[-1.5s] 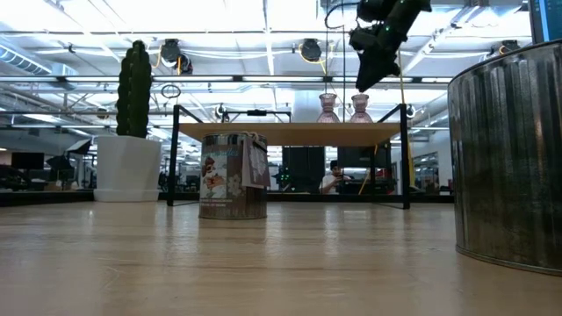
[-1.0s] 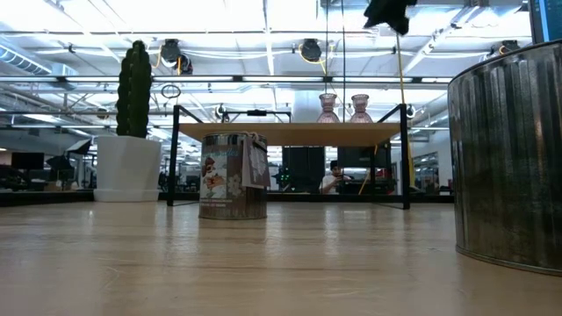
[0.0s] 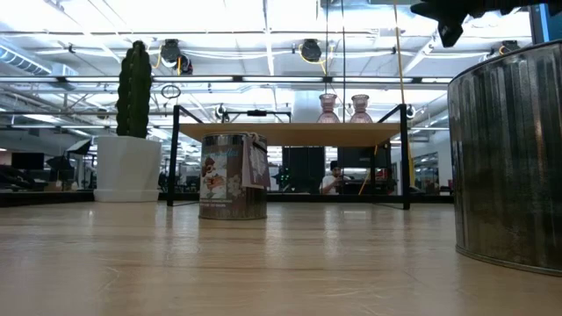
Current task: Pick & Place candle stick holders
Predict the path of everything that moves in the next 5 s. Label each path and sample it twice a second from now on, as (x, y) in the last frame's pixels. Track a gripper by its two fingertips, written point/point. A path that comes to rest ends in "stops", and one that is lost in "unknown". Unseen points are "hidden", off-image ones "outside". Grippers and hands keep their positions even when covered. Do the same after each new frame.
clear ribbed glass candle holder: hidden hidden hidden hidden hidden hidden hidden (118, 91) (299, 2) (342, 0) (344, 11)
robot's left gripper: outside outside outside outside outside outside outside (74, 24)/(76, 22) outside outside outside
robot's right gripper: outside/(412, 9) (417, 1)/(413, 11) (417, 1)/(413, 11) (417, 1)/(413, 11) (417, 1)/(413, 11) (417, 1)/(413, 11) (417, 1)/(413, 11) (402, 23)/(400, 32) (389, 48)/(388, 58) (399, 33)/(394, 44) outside/(396, 7)

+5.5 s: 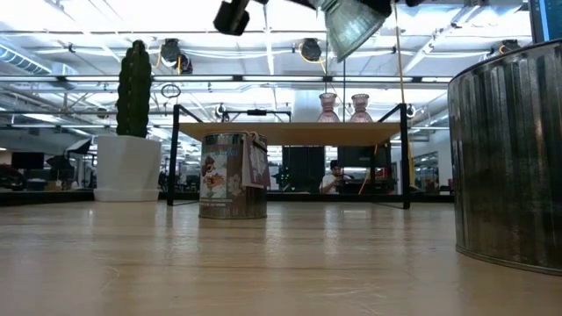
clear ribbed glass candle holder: (343, 16) (338, 25) (339, 25) (342, 25) (343, 35) (343, 45) (342, 47) (350, 57) (354, 80) (353, 99) (355, 104)
robot's left gripper: (318, 2)/(319, 1) (315, 10)/(316, 8) (315, 11)/(316, 9) (318, 9)/(319, 7) (316, 12)/outside (314, 14)/outside (311, 5)/outside (283, 29)/(296, 10) (275, 55)/(286, 42) (276, 66)/(286, 54) (275, 67)/(284, 56)
robot's right gripper: outside (328, 8)/(316, 26) (315, 14)/(306, 33) (314, 15)/(308, 29) (313, 16)/(309, 26) (320, 34)/(317, 42) (321, 41)/(322, 47) (326, 51)/(330, 55) (343, 67)/(349, 72) (338, 86)/(345, 90) (340, 94)/(348, 98)

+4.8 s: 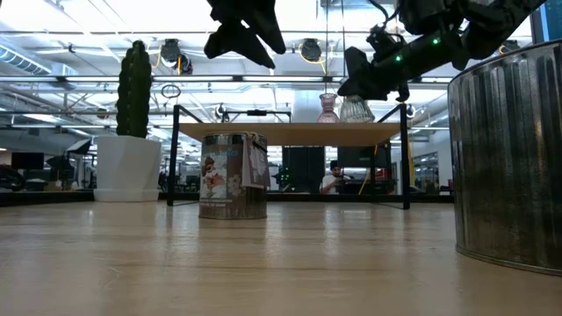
robot's left gripper: (275, 67)/(284, 56) (275, 67)/(284, 55) (274, 66)/(283, 55) (273, 64)/(282, 53) (273, 62)/(282, 49) (273, 60)/(282, 47) (266, 51)/(276, 36) (239, 39)/(251, 19) (217, 46)/(234, 28) (219, 47)/(236, 31) (215, 44)/(233, 26)
robot's right gripper: (340, 94)/(347, 97) (340, 95)/(348, 98) (339, 98)/(347, 101) (339, 100)/(348, 104) (339, 94)/(351, 100) (347, 71)/(359, 78) (363, 2)/(366, 18) outside/(393, 1) outside outside/(424, 25) (452, 32)/(434, 57)

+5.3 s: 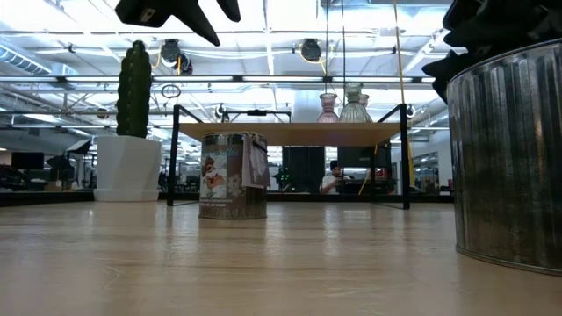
robot's left gripper: (220, 45)/(237, 28) (226, 59)/(250, 37) (215, 110)/(259, 76) (225, 111)/(261, 83) (223, 113)/(264, 81) (232, 119)/(272, 95) (227, 137)/(272, 117) (225, 147)/(272, 128) (225, 130)/(270, 109) (219, 136)/(262, 119) (220, 147)/(264, 132)
robot's right gripper: (443, 44)/(426, 70) (446, 37)/(429, 66) (445, 29)/(428, 58) (445, 28)/(427, 57) (445, 28)/(427, 57) (445, 28)/(428, 57) (445, 26)/(427, 55) (444, 24)/(427, 53) (444, 24)/(427, 53) (440, 27)/(424, 56) (439, 26)/(423, 55)

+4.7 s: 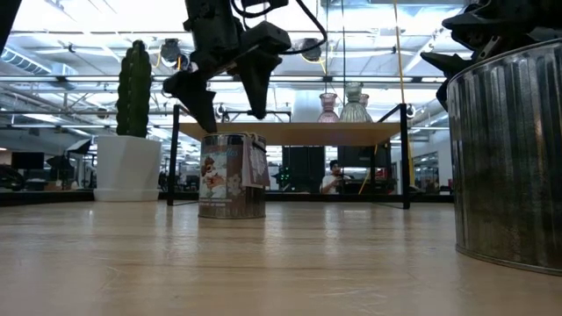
small labelled tin can with tag: (233, 176) (233, 176) (234, 176) (236, 175) (234, 175) (230, 175) (226, 175) (223, 173) (221, 134) (248, 71) (266, 37)
robot's left gripper: (216, 139)/(259, 124) (219, 148)/(263, 132) (220, 147)/(264, 132) (219, 165)/(264, 152) (212, 166)/(254, 157) (207, 167)/(251, 159) (208, 167)/(250, 160) (208, 166)/(248, 160) (204, 141)/(246, 127) (229, 69)/(269, 34) (255, 42)/(284, 11)

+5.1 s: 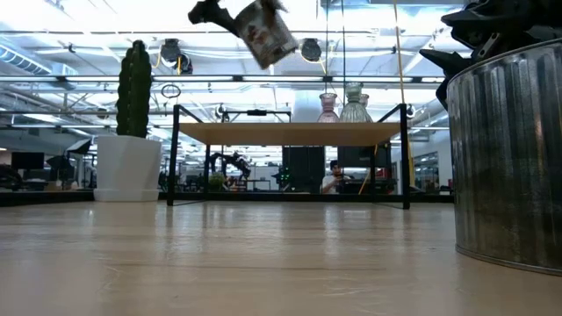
small labelled tin can with tag: (266, 34) (259, 69) (250, 74) (241, 94) (233, 104) (228, 109) stops
robot's left gripper: (251, 38)/(279, 11) (243, 61)/(269, 46) (242, 77)/(266, 65) (238, 89)/(262, 82) (225, 100)/(249, 95) (219, 109)/(244, 105) (220, 111)/(245, 106) (218, 111)/(243, 106) (220, 111)/(246, 105) stops

